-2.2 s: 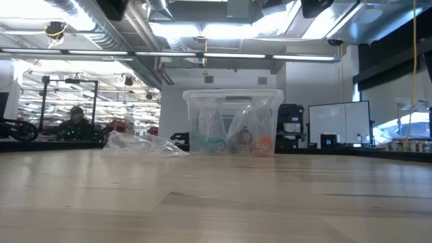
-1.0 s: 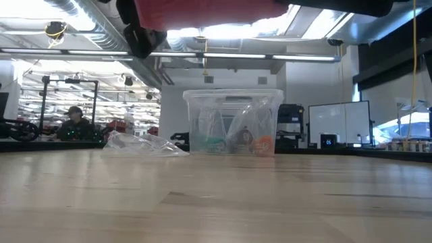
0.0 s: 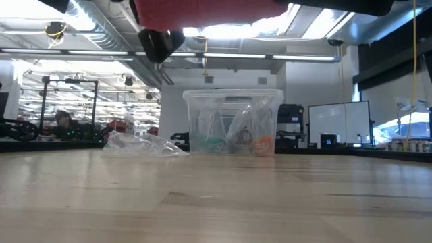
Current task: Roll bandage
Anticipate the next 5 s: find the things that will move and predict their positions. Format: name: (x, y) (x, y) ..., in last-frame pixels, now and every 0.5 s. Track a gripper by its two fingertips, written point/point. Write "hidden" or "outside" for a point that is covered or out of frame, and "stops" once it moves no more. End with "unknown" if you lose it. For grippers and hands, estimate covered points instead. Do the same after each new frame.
pink bandage roll: (211, 7) (211, 9) hidden hidden hidden hidden hidden hidden hidden (247, 51) (290, 139)
robot's left gripper: outside outside outside outside outside outside outside outside outside (147, 47)/(151, 38) (146, 126)/(148, 135)
robot's right gripper: outside outside (265, 23)/(263, 23) (267, 9)/(266, 9) outside outside outside outside outside (287, 73)/(287, 73) (310, 140)/(311, 139)

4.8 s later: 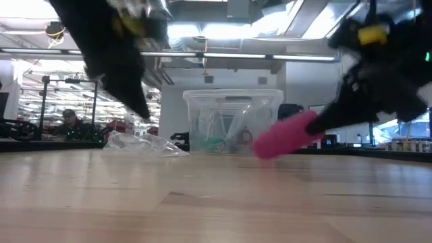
pink bandage roll: (288, 135) (294, 147) (306, 148) (328, 152) stops
clear plastic zip bag: (142, 145) (142, 145) (142, 145) (142, 145) (142, 145) (146, 145) (105, 147) (88, 148) (88, 148) (90, 147) (93, 138)
robot's left gripper: (147, 111)/(150, 117) (143, 152)/(146, 160) (143, 167)/(143, 168) (142, 159)/(142, 159) (142, 124)/(145, 130) (142, 161)/(147, 164) (125, 108)/(122, 105) (153, 58)/(148, 51) (117, 127)/(100, 129) (102, 193)/(94, 201) (103, 181)/(103, 181)
robot's right gripper: (306, 129)/(306, 129) (315, 153)/(317, 151) (333, 158)/(331, 156) (349, 83)/(337, 97) (304, 63)/(302, 79) (289, 92)/(289, 100) (277, 45)/(271, 57) (284, 42)/(275, 58) (287, 69)/(278, 81) stops

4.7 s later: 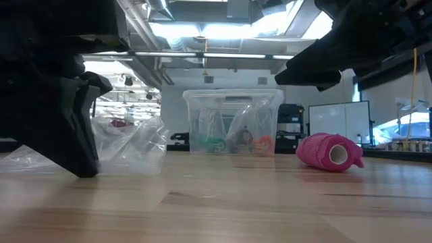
clear plastic zip bag: (91, 147) (95, 133) (115, 111) (122, 102) (129, 95) (137, 87) (134, 87) (131, 82) (130, 80) (130, 82) (124, 83)
robot's left gripper: (98, 200)/(97, 201) (114, 131)/(114, 131) (131, 74)/(131, 74) (141, 56)/(140, 55) (137, 46)/(137, 45) (169, 28)/(169, 26) (173, 35)/(171, 30) outside outside (227, 12)/outside (213, 24)/(214, 20)
robot's right gripper: (286, 70)/(277, 82) (287, 42)/(274, 58) outside outside (325, 73)/(288, 62) (281, 28)/(242, 20) (225, 50)/(223, 48) (231, 13)/(231, 14) (212, 27)/(212, 28) (209, 26)/(209, 27) (207, 33)/(207, 34)

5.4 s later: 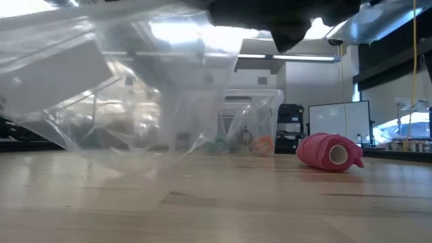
clear plastic zip bag: (121, 78) (135, 77) (144, 75) (161, 79) (170, 87) (160, 85) (150, 82) (140, 72) (139, 73) (140, 78) (157, 85)
robot's left gripper: (195, 7)/(195, 3) (100, 31)/(98, 28) outside (88, 67)/(77, 39) outside (152, 71)/(156, 55) (150, 41)/(154, 14) (153, 53)/(159, 32) (151, 50)/(156, 27) (159, 49)/(164, 33) (151, 51)/(153, 33)
robot's right gripper: (213, 15)/(213, 15) outside outside (240, 18)/(240, 18) (245, 46)/(245, 46) (242, 44)/(242, 44) (240, 28)/(240, 28) (229, 4)/(229, 4) (226, 2)/(226, 2) (231, 19)/(231, 19) (237, 37)/(237, 37)

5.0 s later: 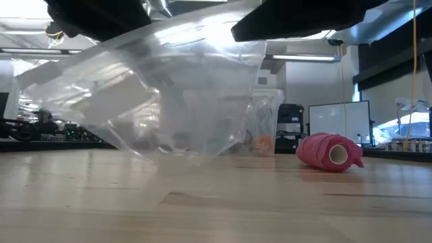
clear plastic zip bag: (157, 85) (149, 77) (144, 78) (143, 87) (150, 108) (156, 130) (185, 126) (228, 105) (259, 88) (254, 90) (293, 84)
robot's left gripper: (151, 51)/(153, 33) (147, 20)/outside (145, 17)/outside (141, 17)/outside (162, 74)/(122, 78) (192, 175)/(172, 194) (183, 142)/(183, 142) (219, 22)/(219, 22) (242, 50)/(242, 50) (244, 49)/(244, 49) (193, 59)/(193, 59)
robot's right gripper: (237, 37)/(237, 37) (234, 23)/(234, 23) (240, 25)/(240, 26) (258, 12)/(258, 12) (245, 57)/(245, 57) (250, 78)/(250, 78) (251, 61)/(244, 62) outside/(326, 9) (322, 105)/(297, 97) (250, 48)/(246, 49) (285, 24)/(285, 24)

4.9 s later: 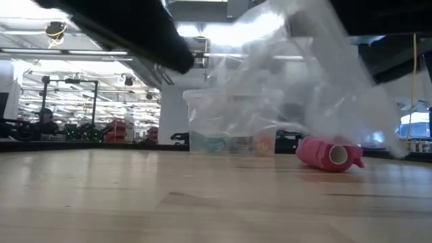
clear plastic zip bag: (294, 84) (293, 80) (292, 73) (248, 82) (206, 59) (196, 101) (201, 102) (206, 102) (213, 102) (227, 99) (235, 102)
robot's left gripper: (194, 68)/(194, 68) (234, 43)/(242, 28) (247, 65)/(263, 48) (248, 65)/(248, 65) (155, 19)/(155, 19) (148, 74)/(146, 68) outside (204, 77)/(212, 73) (204, 88)/(213, 86) (195, 90)/(201, 90) (200, 90)/(207, 91)
robot's right gripper: (287, 33)/(287, 33) (287, 26)/(286, 26) (279, 19)/(279, 19) (278, 25)/(278, 25) (294, 82)/(293, 82) (258, 114)/(258, 114) (248, 112)/(248, 112) (242, 110)/(242, 110) (239, 104)/(239, 104) (243, 110)/(243, 110) (240, 106)/(240, 106)

